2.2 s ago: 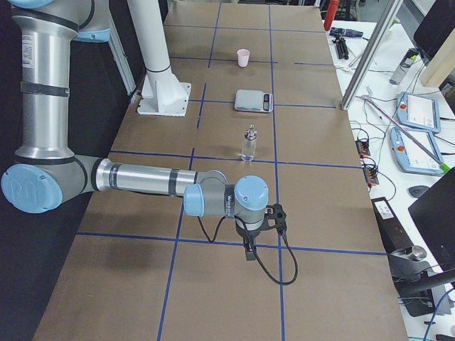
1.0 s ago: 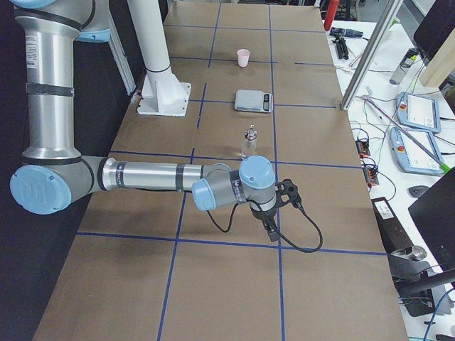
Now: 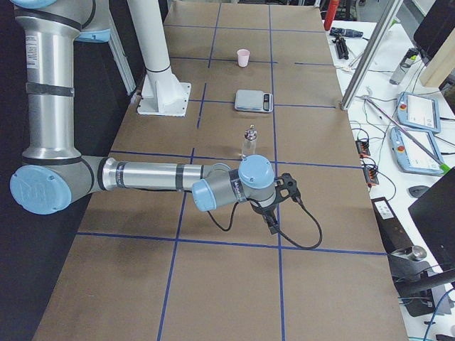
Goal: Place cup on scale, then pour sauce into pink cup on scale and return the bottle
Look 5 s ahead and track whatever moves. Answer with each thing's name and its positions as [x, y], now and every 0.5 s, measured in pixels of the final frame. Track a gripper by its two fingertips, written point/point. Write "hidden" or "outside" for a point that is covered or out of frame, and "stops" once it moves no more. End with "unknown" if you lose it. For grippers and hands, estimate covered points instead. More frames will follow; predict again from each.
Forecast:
pink cup: [243, 58] [243, 58] [243, 58] [243, 58] [248, 66] [252, 76] [256, 85] [254, 91] stops
left gripper (near arm): [274, 234]/[274, 231] [273, 234]/[273, 231] [272, 234]/[271, 231] [271, 234]/[270, 232] [271, 234]/[270, 231] [271, 234]/[270, 231] [271, 234]/[270, 231] [271, 232]/[270, 229] [271, 231]/[270, 228] [272, 231]/[271, 228] [271, 217]/[270, 214]
right gripper (far arm): outside outside outside [243, 53]/[243, 50] [248, 61]/[248, 58] [252, 70]/[252, 67] [256, 78]/[256, 75] [254, 85]/[254, 83] [254, 87]/[254, 84] [254, 87]/[254, 84] [257, 74]/[257, 71]

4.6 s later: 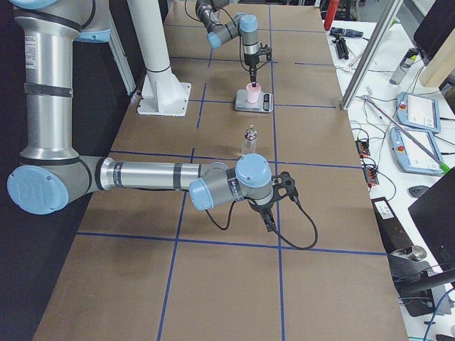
left gripper (near arm): [272, 231]/[271, 228] [270, 213]/[270, 210] [258, 187]/[259, 180] [245, 161]/[246, 149] [232, 134]/[234, 118] [232, 134]/[234, 118] [235, 139]/[237, 123] [237, 143]/[240, 128] [240, 148]/[243, 133] [244, 148]/[246, 135] [248, 146]/[250, 134]
right gripper (far arm): [254, 87]/[254, 84] [258, 70]/[258, 67] outside outside outside outside outside outside outside outside outside

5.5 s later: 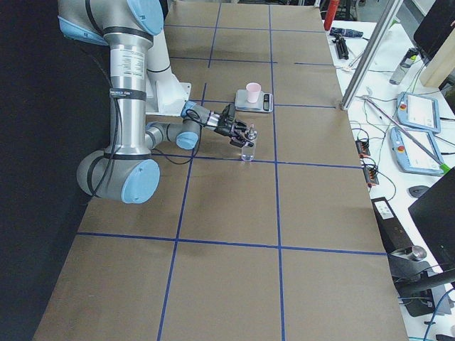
clear glass sauce bottle: [249, 144] [252, 132] [255, 122] [257, 116] [259, 111] [260, 108] [261, 105] [261, 103] [262, 100] stops
left gripper (near arm): [252, 145]/[253, 134] [255, 132]/[256, 122] [257, 120]/[258, 111] [260, 112]/[260, 104] [261, 106]/[262, 98] [259, 103]/[263, 95] [257, 101]/[263, 92] [256, 99]/[264, 90] stops

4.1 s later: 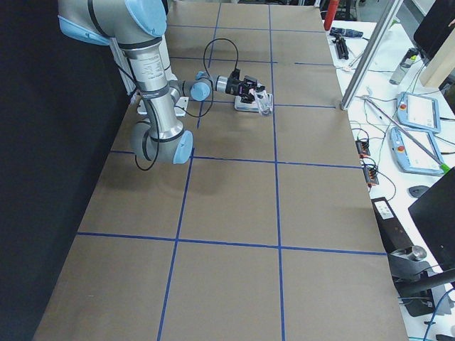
clear glass sauce bottle: [262, 100] [262, 99] [262, 98] [262, 98] [262, 97] [262, 96] [261, 96] [260, 96] [260, 97] [259, 106] [257, 122]
left gripper (near arm): [255, 98]/[264, 89] [255, 97]/[263, 88] [255, 96]/[263, 87] [255, 95]/[263, 85] [255, 94]/[263, 84] [255, 93]/[264, 83] [256, 93]/[263, 83] [257, 92]/[263, 83] [259, 91]/[262, 84] [260, 102]/[262, 94] [260, 119]/[262, 110]

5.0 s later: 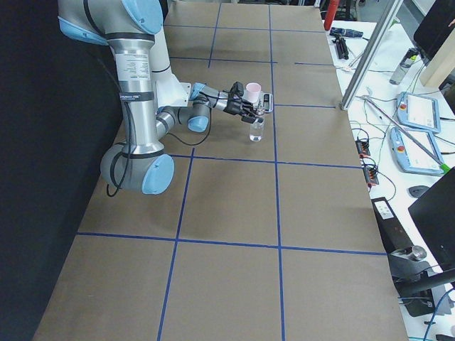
clear glass sauce bottle: [257, 123] [256, 129] [255, 134] [253, 140] stops
left gripper (near arm): [260, 121]/[262, 112] [259, 127]/[260, 118] [257, 134]/[259, 124] [256, 140]/[258, 130] [256, 141]/[258, 131] [256, 141]/[258, 131] [256, 141]/[258, 131] [255, 142]/[257, 130] [253, 142]/[256, 128] [251, 143]/[254, 126] [244, 143]/[246, 128]

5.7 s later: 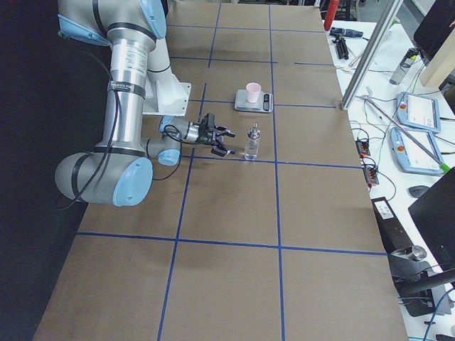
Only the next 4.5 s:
left gripper (near arm): [233, 153]/[234, 136] [235, 163]/[235, 146] [240, 175]/[240, 159] [251, 188]/[254, 177] [262, 201]/[267, 195] [261, 224]/[265, 219] [257, 246]/[260, 241] [258, 247]/[261, 243] [258, 249]/[262, 245] [258, 250]/[262, 247]

